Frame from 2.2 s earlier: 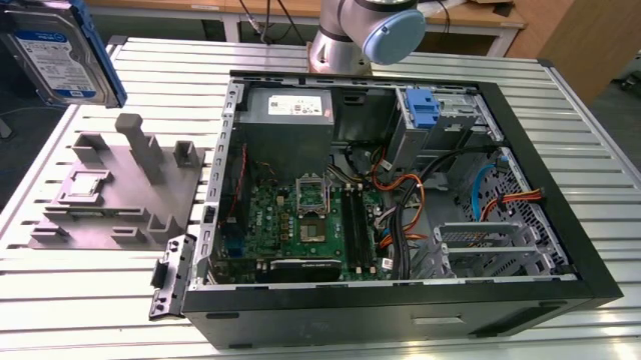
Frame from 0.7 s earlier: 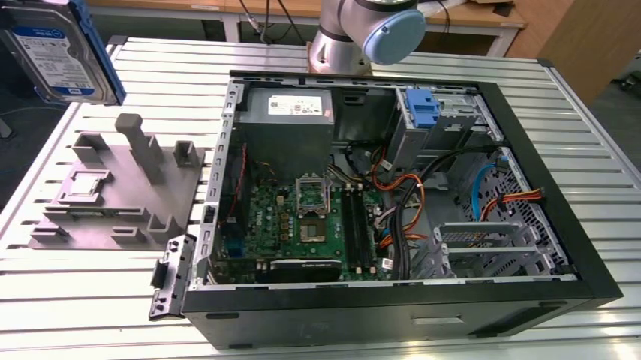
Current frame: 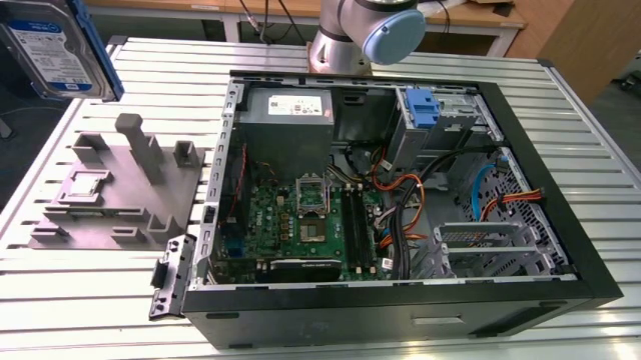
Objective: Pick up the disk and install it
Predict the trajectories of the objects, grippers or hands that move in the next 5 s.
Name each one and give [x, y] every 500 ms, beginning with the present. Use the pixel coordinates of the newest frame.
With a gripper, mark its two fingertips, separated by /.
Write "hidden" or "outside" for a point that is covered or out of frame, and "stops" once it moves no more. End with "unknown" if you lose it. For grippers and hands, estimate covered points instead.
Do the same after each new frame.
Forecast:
hard disk in blue caddy: [58, 48] [57, 46] [57, 44] [56, 43] [55, 41] [54, 40] [53, 38] stops
gripper: [13, 11]/outside [12, 10]/outside [11, 8]/outside [10, 7]/outside [8, 3]/outside [7, 1]/outside outside outside stops

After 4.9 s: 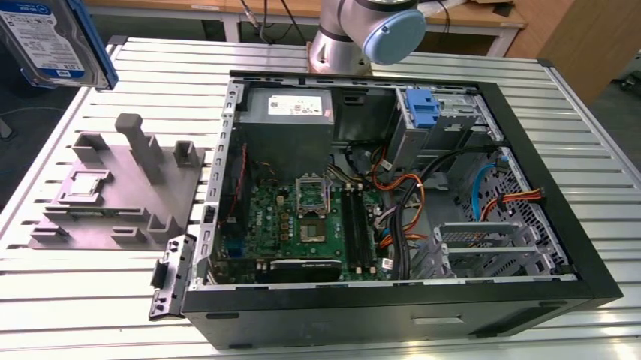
hard disk in blue caddy: [50, 34] [50, 34] [49, 32] [46, 25] [44, 21] [42, 22] [40, 23] [37, 25] [35, 22] [31, 16] [30, 14]

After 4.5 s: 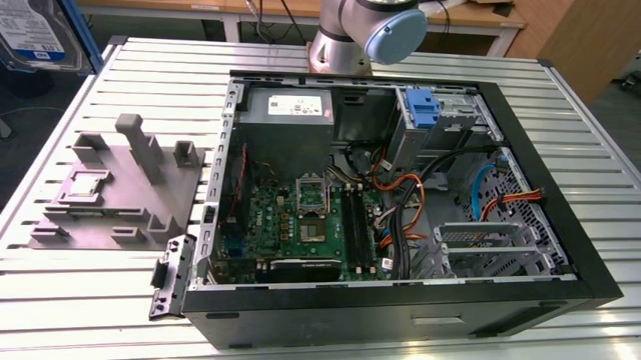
hard disk in blue caddy: [31, 16] [30, 14] [32, 13] [38, 13] [44, 13] [50, 13] [55, 13] [61, 14] [66, 14] [69, 14] [72, 14]

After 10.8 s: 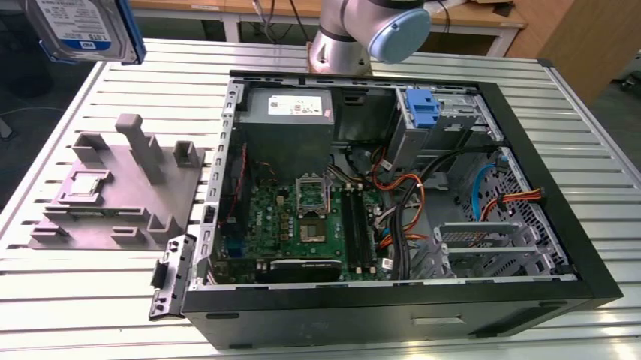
hard disk in blue caddy: [80, 6] [88, 6] [90, 6] [89, 7] [90, 10] [90, 13] [91, 16] [96, 17] [101, 17] [107, 18] [110, 18]

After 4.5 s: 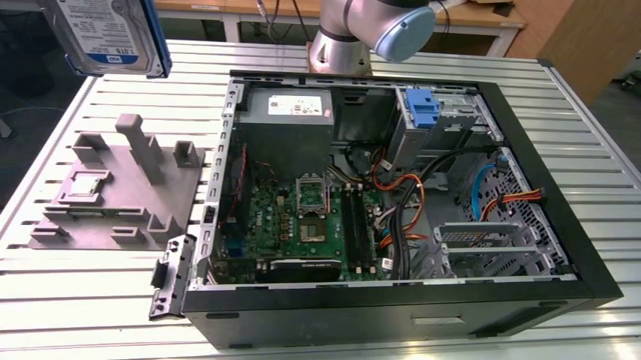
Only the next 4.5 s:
hard disk in blue caddy: [107, 18] [110, 18] [112, 18] [112, 18] [115, 18] [119, 18] [124, 18] stops

